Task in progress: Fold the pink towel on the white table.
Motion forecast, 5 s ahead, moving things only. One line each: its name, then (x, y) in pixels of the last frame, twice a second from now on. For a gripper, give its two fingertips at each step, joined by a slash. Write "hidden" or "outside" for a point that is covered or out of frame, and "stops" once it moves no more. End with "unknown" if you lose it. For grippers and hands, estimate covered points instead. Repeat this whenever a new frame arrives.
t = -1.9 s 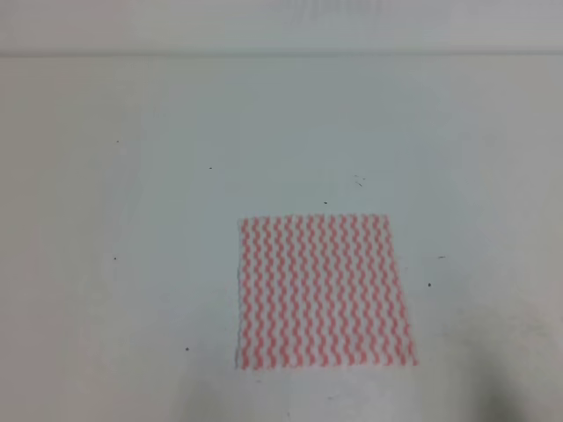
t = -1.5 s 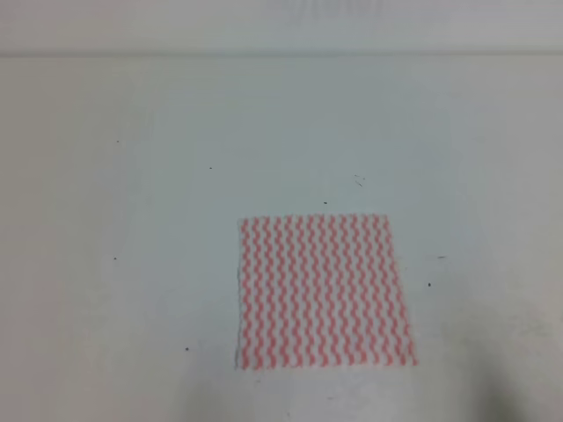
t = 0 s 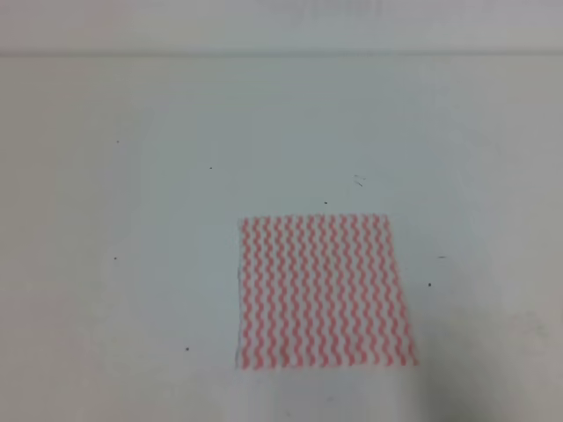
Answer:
robot's left gripper: outside (55, 281)/(56, 281) (171, 264)/(171, 264) (223, 264)/(224, 264) (225, 268)/(226, 268) (228, 269)/(229, 269) (229, 269)/(229, 269) (230, 270)/(231, 270) (231, 272)/(231, 272) (232, 278)/(232, 278) (222, 281)/(223, 282)
robot's right gripper: outside outside (523, 310)/(523, 310) (422, 321)/(424, 322) (394, 353)/(430, 363) (392, 356)/(439, 372) (388, 363)/(434, 380) (378, 366)/(417, 381) (378, 361)/(412, 373) (391, 360)/(404, 365) (394, 354)/(395, 354)

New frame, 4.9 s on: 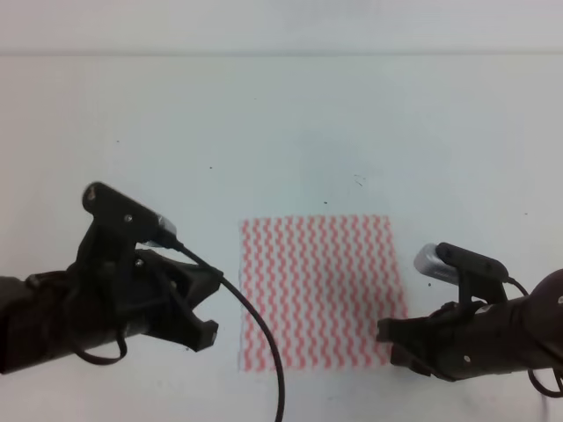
pink zigzag towel: (322, 293) (318, 289) (317, 286) (316, 284) (315, 281) (315, 279) (316, 274) (319, 268) (320, 261) (323, 259) (324, 256)
robot's left gripper: (224, 282)/(225, 282) (221, 282)/(227, 291) (242, 298)/(261, 357) (255, 324)/(265, 387) (246, 333)/(256, 391) (251, 350)/(254, 361) (259, 313)/(259, 314) (259, 284)/(259, 285) (260, 262)/(260, 262) (264, 264)/(264, 264) (266, 237)/(266, 238)
robot's right gripper: (396, 358)/(397, 359) (380, 316)/(380, 316) (371, 287)/(372, 287) (371, 286)/(371, 287) (371, 288)/(372, 288) (372, 288)/(372, 288) (373, 285)/(373, 285) (376, 277)/(376, 277) (373, 258)/(373, 258) (375, 258)/(375, 258) (372, 239)/(372, 239)

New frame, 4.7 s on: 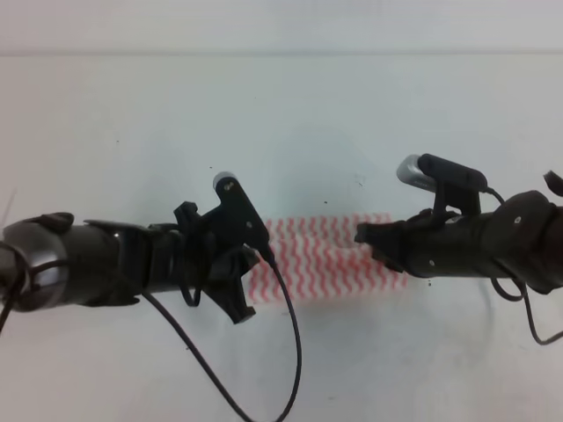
robot's left gripper: (265, 254)/(265, 254) (265, 235)/(265, 235) (263, 239)/(263, 239) (264, 233)/(265, 234) (265, 232)/(265, 232) (263, 235)/(264, 235) (259, 224)/(267, 240) (247, 184)/(261, 209) (278, 189)/(283, 196) (284, 211)/(285, 211) (326, 219)/(326, 219)
robot's right gripper: (375, 252)/(375, 252) (373, 235)/(373, 235) (381, 236)/(381, 236) (378, 229)/(379, 229) (378, 229)/(378, 229) (376, 232)/(376, 232) stops

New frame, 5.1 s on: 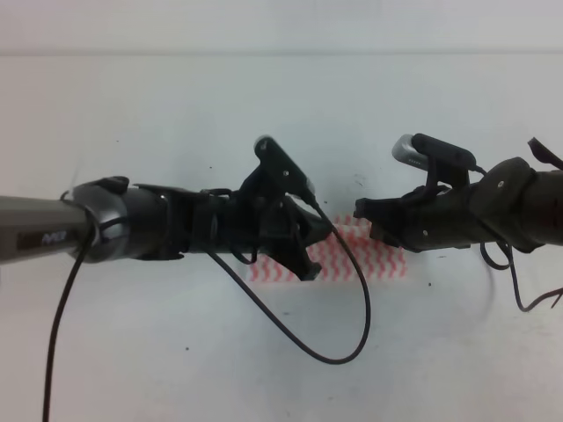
robot's left gripper: (335, 228)/(335, 228) (350, 245)/(350, 245) (356, 246)/(356, 246) (356, 244)/(356, 244) (352, 234)/(353, 234) (351, 232)/(351, 232) (344, 225)/(344, 225) (334, 230)/(334, 230) (330, 244)/(330, 244) stops
robot's right gripper: (376, 233)/(376, 233) (376, 233)/(376, 233) (376, 233)/(376, 233) (376, 233)/(376, 233) (376, 232)/(376, 232) (369, 224)/(386, 231) (358, 198)/(386, 209) (356, 211)/(366, 215) (367, 209)/(373, 210) (368, 210)/(372, 211) (376, 216)/(377, 216)

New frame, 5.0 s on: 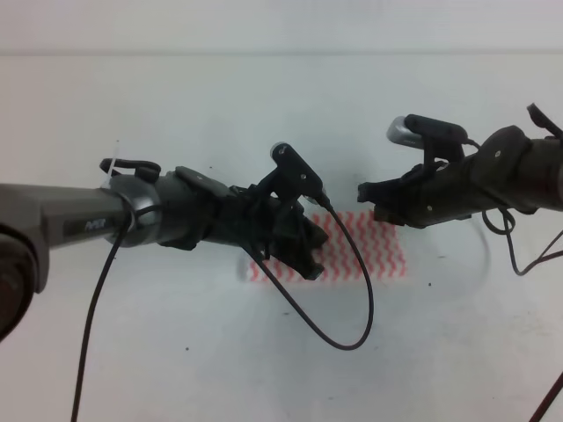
robot's left gripper: (330, 244)/(330, 244) (331, 231)/(332, 232) (322, 234)/(322, 234) (299, 266)/(299, 266) (279, 267)/(279, 268) (277, 261)/(277, 261) (267, 272)/(268, 272) (274, 239)/(275, 239) (284, 248)/(284, 249) (272, 254)/(272, 254) (272, 258)/(273, 259)
robot's right gripper: (376, 216)/(377, 216) (389, 214)/(389, 214) (376, 220)/(376, 220) (351, 243)/(351, 243) (352, 261)/(352, 261) (351, 252)/(351, 252) (352, 250)/(352, 250) (366, 237)/(366, 237) (374, 237)/(374, 237) (372, 227)/(393, 230) (383, 222)/(416, 229)

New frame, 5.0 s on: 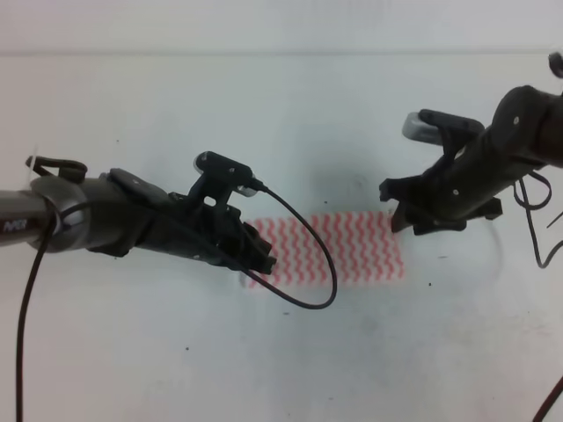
pink zigzag towel: (322, 250) (324, 250) (325, 250) (325, 250) (325, 250) (326, 251) (323, 246) (310, 251) stops
robot's left gripper: (272, 258)/(272, 258) (273, 259)/(274, 259) (273, 259)/(274, 260) (274, 259)/(274, 259) (274, 260)/(274, 260) (275, 261)/(276, 261) (276, 261)/(276, 261) (277, 253)/(277, 253) (280, 278)/(280, 278) (277, 279)/(277, 279) (264, 276)/(264, 276)
robot's right gripper: (382, 221)/(415, 228) (385, 234)/(418, 242) (381, 240)/(415, 248) (378, 243)/(410, 252) (372, 245)/(401, 253) (383, 249)/(390, 250) (372, 229)/(373, 229) (333, 233)/(334, 233) stops

